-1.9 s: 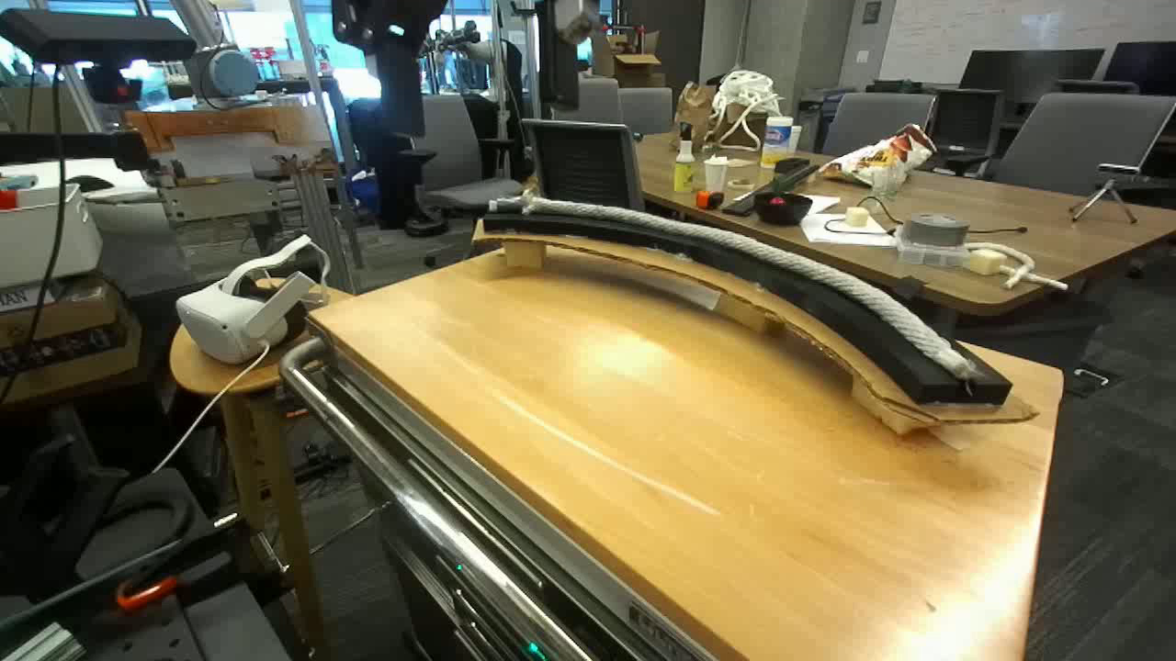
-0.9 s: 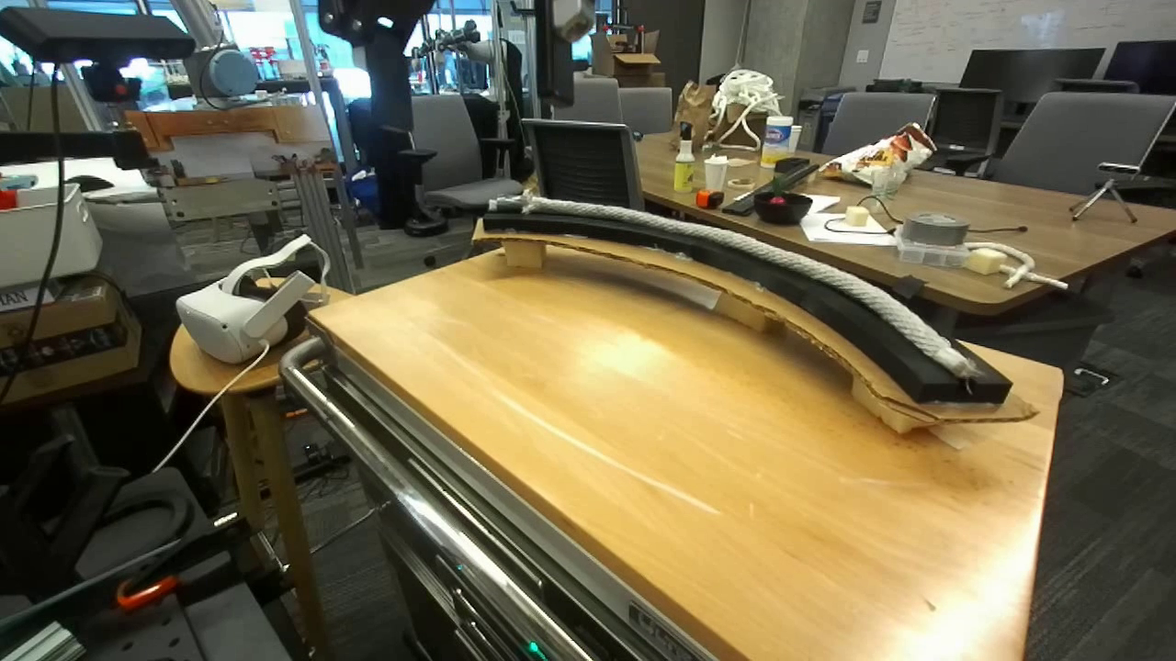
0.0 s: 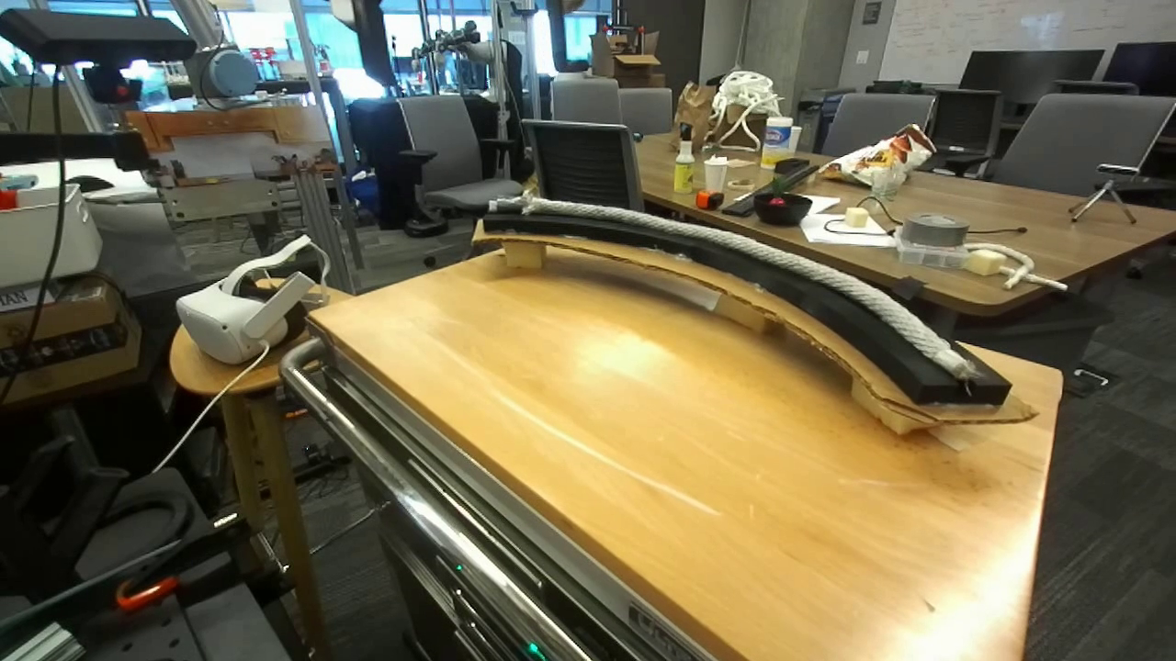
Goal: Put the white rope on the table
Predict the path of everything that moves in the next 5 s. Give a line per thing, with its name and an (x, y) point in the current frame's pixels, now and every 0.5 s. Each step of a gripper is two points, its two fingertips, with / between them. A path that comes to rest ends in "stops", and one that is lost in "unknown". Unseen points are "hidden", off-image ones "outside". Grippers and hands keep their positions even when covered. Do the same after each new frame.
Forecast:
gripper: (558, 60)/(390, 80) outside/(458, 18) (565, 20)/(465, 36) (578, 18)/(501, 39) (573, 53)/(514, 60) (573, 69)/(517, 75) (575, 143)/(540, 152) (576, 169)/(549, 182) (579, 178)/(554, 192) (585, 196)/(561, 209) (583, 209)/(567, 217)

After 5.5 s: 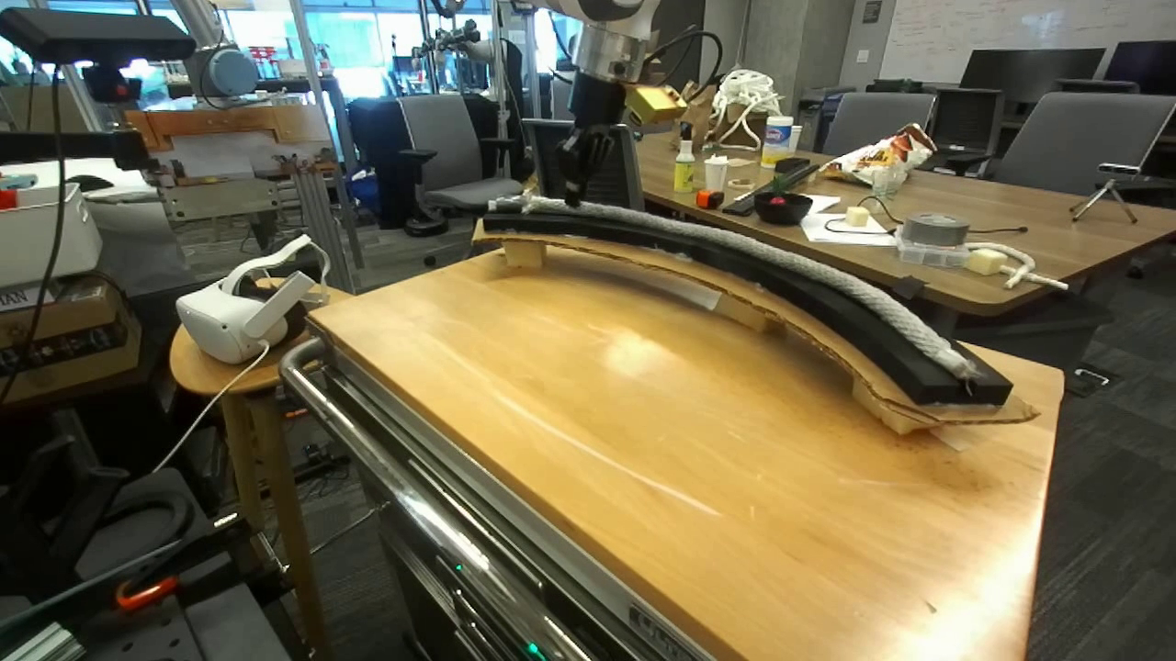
white rope: (744, 246) (694, 237) (646, 265) (651, 300) stops
gripper: (575, 207)/(573, 208) (540, 167)/(538, 168) (461, 190)/(459, 189) (480, 222)/(464, 213) (532, 145)/(482, 120) (551, 122)/(498, 99) (658, 70)/(605, 64) (719, 35)/(655, 33) (752, 57)/(699, 61) (816, 107)/(743, 113) (851, 145)/(778, 161)

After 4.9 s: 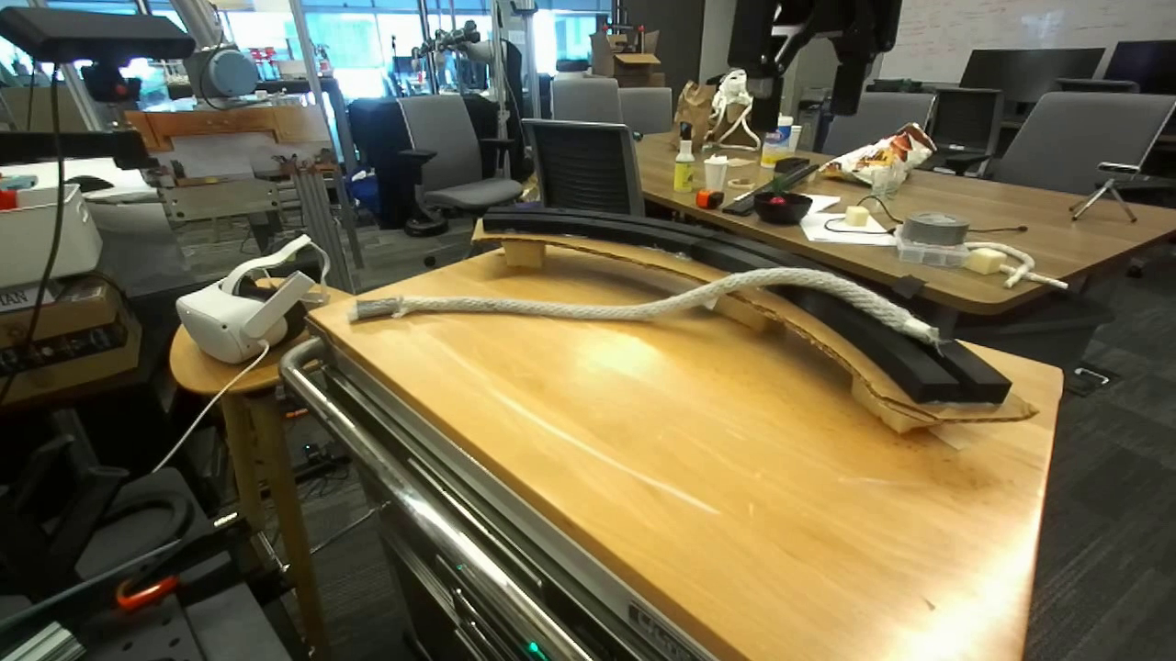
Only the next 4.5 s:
white rope: (654, 307) (654, 307) (654, 307) (651, 308) (647, 308) (652, 310) (597, 303) (553, 299) (550, 304) (560, 308)
gripper: (843, 121)/(769, 136) (866, 210)/(794, 222) (876, 263)/(804, 268) (864, 298)/(803, 299) (848, 304)/(828, 304) (848, 305)/(838, 305) (765, 263)/(755, 260) (674, 316)/(664, 311) (698, 341)/(661, 322) (817, 184)/(696, 162)

